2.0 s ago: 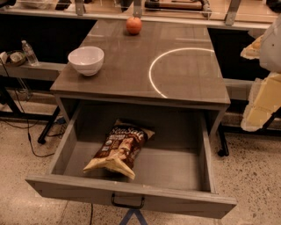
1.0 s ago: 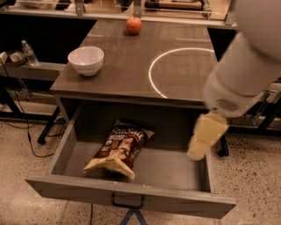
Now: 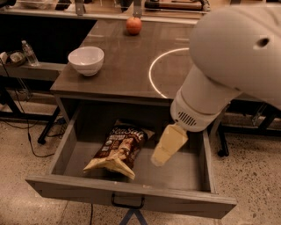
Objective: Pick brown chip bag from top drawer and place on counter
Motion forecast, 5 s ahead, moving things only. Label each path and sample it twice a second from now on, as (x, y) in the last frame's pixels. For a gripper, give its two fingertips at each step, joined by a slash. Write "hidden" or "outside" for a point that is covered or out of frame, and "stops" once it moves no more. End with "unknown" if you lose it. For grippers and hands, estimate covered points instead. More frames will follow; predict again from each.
brown chip bag: (121, 149) (121, 149) (121, 149) (121, 149) (121, 149) (121, 150) (121, 151) (120, 152) (118, 157) (123, 156) (137, 149)
robot gripper with yellow fingers: (156, 163)/(172, 118) (129, 162)/(151, 124) (108, 156)/(134, 126) (98, 152)/(128, 128) (97, 153)/(127, 132) (101, 155)/(129, 136) (108, 154)/(131, 141) (118, 146)/(130, 141) (119, 146)/(126, 145) (122, 144)/(130, 142) (133, 135)/(141, 134)

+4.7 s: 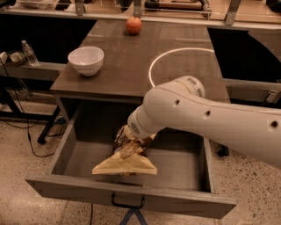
brown chip bag: (129, 152) (141, 147) (151, 142) (163, 138) (184, 132) (199, 119) (204, 91) (206, 70) (199, 62) (182, 45) (165, 32)
robot gripper with yellow fingers: (126, 140)/(133, 138) (137, 133)/(144, 131) (145, 128)/(153, 127) (156, 124)/(164, 122) (175, 117)/(183, 114) (187, 102)/(196, 100) (191, 72)/(200, 71) (192, 50)/(202, 49) (188, 44)/(197, 42) (173, 29)/(181, 27) (159, 18)/(167, 18)

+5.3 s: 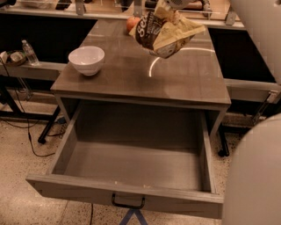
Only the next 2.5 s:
brown chip bag: (165, 33) (168, 38) (172, 43) (176, 47) stops
robot gripper with yellow fingers: (158, 19)/(166, 18) (162, 24)/(170, 24) (166, 29)/(173, 29) (160, 39)/(175, 30) (163, 38)/(181, 26) (189, 15)/(203, 8)

